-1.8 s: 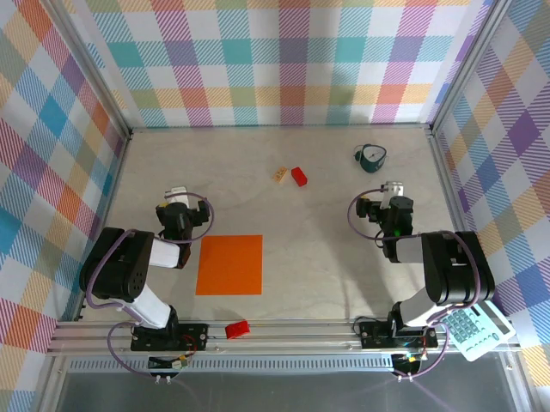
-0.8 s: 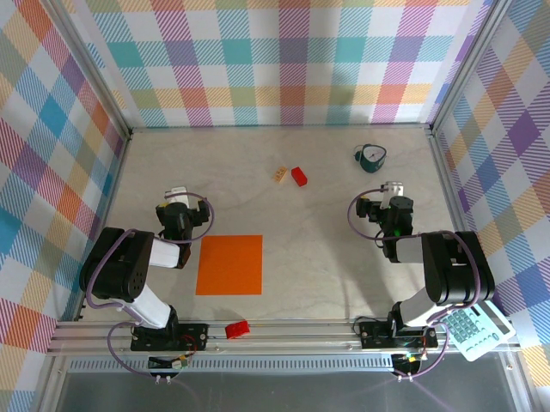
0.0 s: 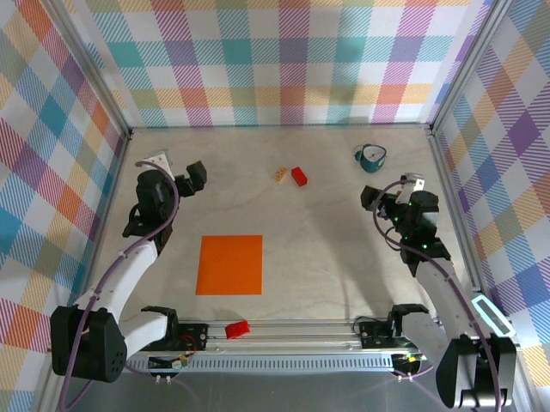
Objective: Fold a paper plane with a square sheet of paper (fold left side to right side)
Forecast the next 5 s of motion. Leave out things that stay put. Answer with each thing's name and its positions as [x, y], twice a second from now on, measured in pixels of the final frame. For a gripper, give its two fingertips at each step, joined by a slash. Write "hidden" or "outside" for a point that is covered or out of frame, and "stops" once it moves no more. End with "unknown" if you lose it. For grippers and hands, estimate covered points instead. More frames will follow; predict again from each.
orange square paper sheet: [230, 265] [230, 265] [250, 258] [278, 243] [288, 237] [288, 237] [288, 237] [288, 236] [290, 233] [302, 217] [288, 218]
robot's left gripper: [166, 171]/[196, 164] [222, 240]/[246, 234] [245, 248]/[269, 243] [283, 227]/[307, 223] [279, 225]/[302, 223] [271, 240]/[284, 238] [271, 246]/[281, 244] [272, 245]/[282, 243] [268, 244]/[280, 241] [243, 220]/[259, 217] [255, 214]/[265, 220]
robot's right gripper: [369, 189]/[398, 193] [348, 216]/[369, 225] [347, 214]/[369, 223] [349, 215]/[372, 226] [337, 215]/[361, 222] [303, 215]/[329, 213] [299, 220]/[323, 216] [293, 228]/[314, 223] [297, 230]/[304, 229] [304, 213]/[309, 213] [290, 214]/[292, 212]

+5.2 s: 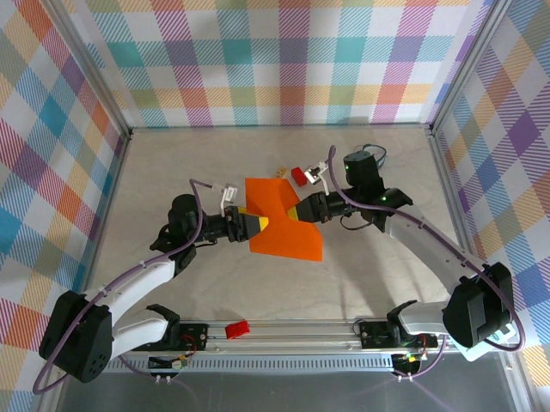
orange square paper sheet: [282, 219] [280, 220] [279, 226] [279, 233] [279, 240] [283, 239] stops
robot's left gripper: [260, 213]/[268, 220] [263, 218]/[263, 218] [263, 235]/[264, 235] [261, 238]/[261, 238] [260, 235]/[265, 234] [269, 231]/[281, 229] [281, 235]/[290, 233] [284, 234]/[285, 234] stops
robot's right gripper: [288, 214]/[290, 213] [293, 210]/[299, 207] [305, 225]/[314, 226] [306, 237]/[308, 237] [307, 242]/[308, 242] [306, 242]/[306, 242] [303, 241]/[304, 241] [302, 240]/[302, 240] [304, 229]/[309, 230] [290, 229]/[298, 233] [292, 234]/[293, 235]

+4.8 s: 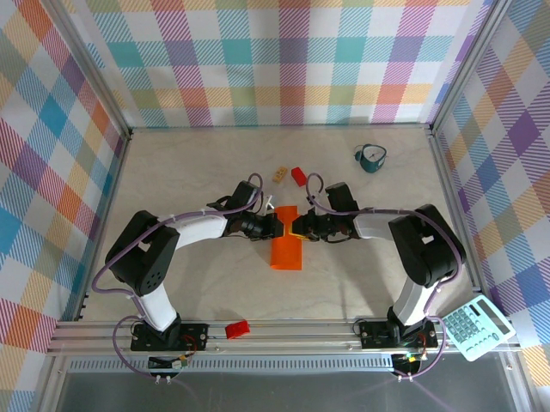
robot's left gripper: [284, 234]/[284, 234] [271, 228]/[283, 228] [270, 235]/[285, 236] stops
robot's right gripper: [290, 232]/[293, 233] [294, 236]/[295, 236] [294, 236]/[295, 236] [293, 237]/[297, 239] [302, 226]/[312, 229] [306, 228]/[316, 231] [306, 229]/[317, 232] [306, 229]/[317, 232] [304, 228]/[314, 231] [299, 235]/[302, 236] [296, 241]/[296, 241]

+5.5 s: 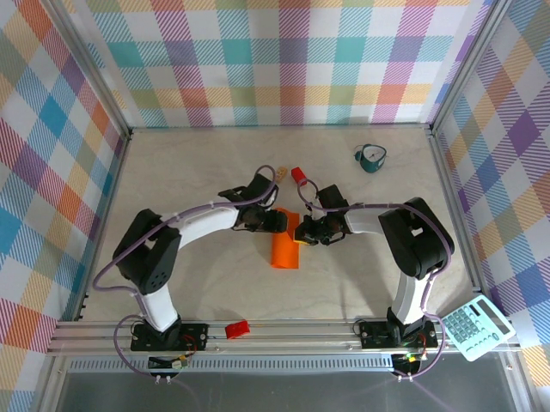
robot's left gripper: [265, 224]/[281, 226] [283, 229]/[284, 229] [277, 238]/[278, 238] [273, 239]/[273, 239] [268, 233]/[268, 233] [283, 235]/[283, 235] [282, 240]/[282, 240] stops
robot's right gripper: [296, 241]/[296, 241] [295, 241]/[296, 241] [296, 241]/[296, 241] [297, 241]/[297, 241] [296, 241]/[297, 241] [296, 241]/[296, 241] [296, 241]/[296, 241] [295, 240]/[295, 240] [284, 230]/[284, 230] stops

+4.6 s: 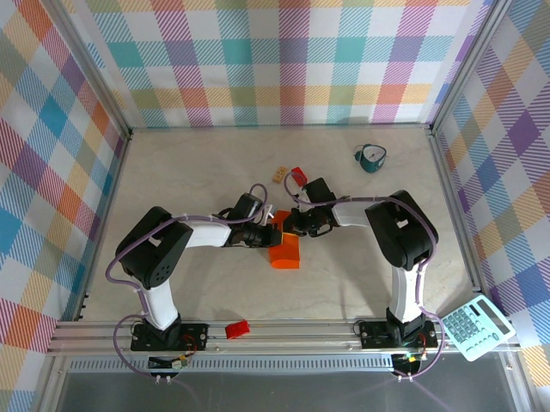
robot's left gripper: [282, 241]/[282, 241] [280, 243]/[280, 243] [275, 262]/[275, 262] [271, 272]/[272, 272] [278, 237]/[278, 237] [279, 241]/[279, 241] [280, 243]/[280, 243] [279, 245]/[279, 245] [279, 245]/[279, 245] [283, 235]/[283, 235] [279, 236]/[279, 236]
robot's right gripper: [284, 232]/[284, 232] [285, 232]/[285, 232] [284, 232]/[285, 232] [284, 231]/[284, 231] [284, 231]/[285, 231] [284, 231]/[284, 231] [287, 224]/[287, 224] [288, 256]/[288, 256] stops

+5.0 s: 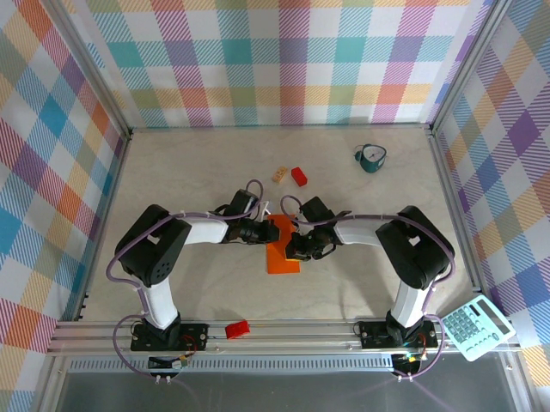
robot's left gripper: [279, 236]/[279, 236] [275, 234]/[275, 234] [273, 223]/[273, 223] [270, 214]/[270, 214] [265, 209]/[265, 209] [272, 232]/[272, 232] [270, 239]/[270, 239] stops
robot's right gripper: [289, 258]/[289, 258] [289, 259]/[289, 259] [288, 257]/[288, 257] [287, 257]/[288, 257] [287, 257]/[287, 257] [287, 256]/[287, 257] [287, 257]/[287, 257] [285, 252]/[289, 253] [297, 259]/[304, 261] [293, 264]/[299, 266] [291, 258]/[295, 260]

